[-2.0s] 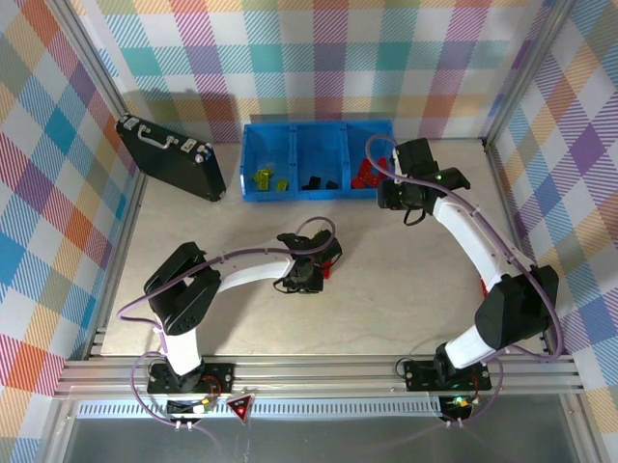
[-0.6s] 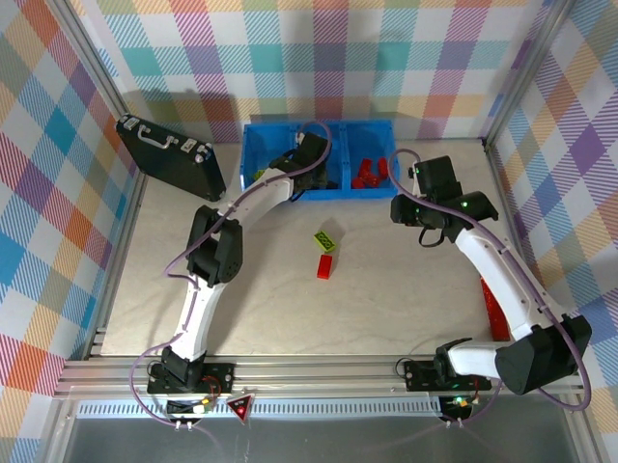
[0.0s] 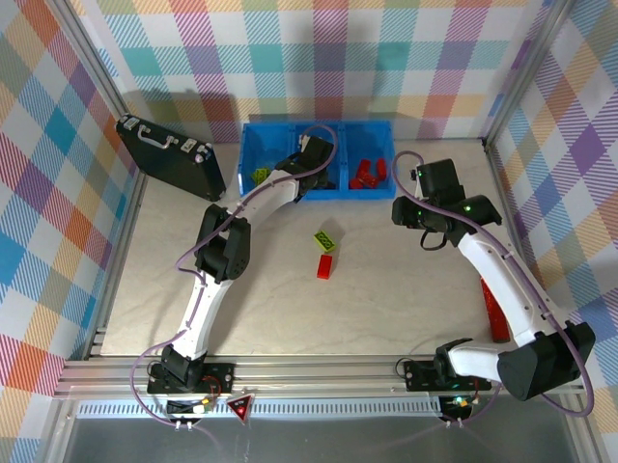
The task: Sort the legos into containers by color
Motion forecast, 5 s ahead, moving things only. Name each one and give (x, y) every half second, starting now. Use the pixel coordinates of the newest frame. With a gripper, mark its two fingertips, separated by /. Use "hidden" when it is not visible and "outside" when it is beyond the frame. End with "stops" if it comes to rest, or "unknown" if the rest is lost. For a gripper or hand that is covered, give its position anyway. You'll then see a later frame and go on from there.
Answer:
robot's left gripper: (302, 171)/(315, 172) (302, 175)/(314, 175) (285, 198)/(298, 198) (275, 226)/(288, 223) (269, 234)/(281, 231) (266, 237)/(278, 233) (259, 240)/(272, 236) (292, 236)/(305, 234) (306, 247)/(323, 244) (315, 240)/(333, 235) (317, 242)/(328, 240)
robot's right gripper: (399, 211)/(416, 212) (391, 215)/(406, 217) (356, 235)/(370, 235) (334, 236)/(348, 235) (323, 241)/(336, 238) (321, 241)/(333, 236) (321, 243)/(334, 238) (338, 238)/(352, 233) (368, 240)/(384, 237) (375, 242)/(391, 239) (376, 241)/(392, 238)

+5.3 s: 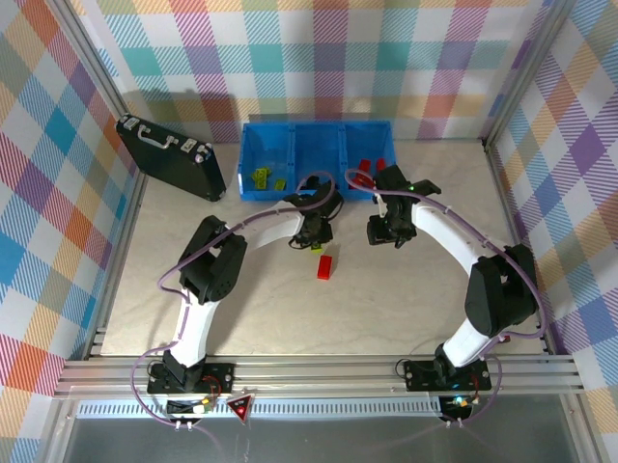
lime green lego brick: (317, 242) (281, 202) (274, 177) (271, 178) (268, 178) stops
red lego brick: (324, 266) (324, 266) (324, 266) (324, 266) (324, 266) (324, 266) (324, 266) (324, 266) (324, 266) (328, 255) (338, 226)
robot's left gripper: (309, 239)/(318, 237) (270, 194)/(279, 193) (269, 170)/(278, 170) (267, 171)/(279, 171) (263, 160)/(276, 159) (261, 207)/(273, 205) (244, 233)/(257, 230) (243, 239)/(255, 236) (243, 239)/(255, 236) (243, 239)/(255, 236) (236, 240)/(248, 236)
robot's right gripper: (376, 240)/(392, 238) (376, 240)/(392, 238) (378, 239)/(394, 238) (381, 245)/(398, 245) (369, 247)/(385, 247) (341, 256)/(356, 255) (319, 266)/(336, 267) (314, 270)/(330, 271) (316, 271)/(331, 272) (318, 267)/(328, 268) (333, 230)/(342, 231)

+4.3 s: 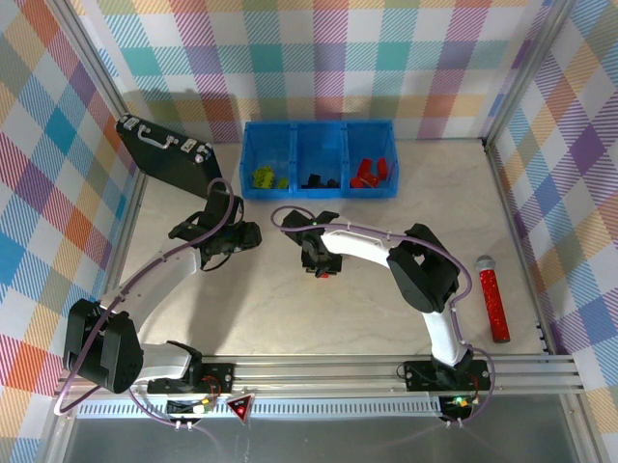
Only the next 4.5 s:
red lego brick: (324, 266) (334, 237) (345, 209) (357, 181) (365, 165) (368, 166) stops
robot's left gripper: (243, 239)/(255, 236) (241, 239)/(254, 235) (231, 247)/(243, 243) (226, 253)/(238, 247) (221, 258)/(234, 252) (198, 253)/(225, 243) (183, 242)/(216, 232) (181, 235)/(214, 227) (188, 243)/(220, 236) (196, 224)/(229, 221)
robot's right gripper: (318, 269)/(328, 270) (324, 253)/(333, 253) (351, 198)/(360, 198) (357, 172)/(367, 172) (353, 158)/(368, 158) (366, 160)/(389, 159) (398, 207)/(433, 205) (416, 233)/(450, 234) (410, 220)/(442, 220) (407, 222)/(438, 221)

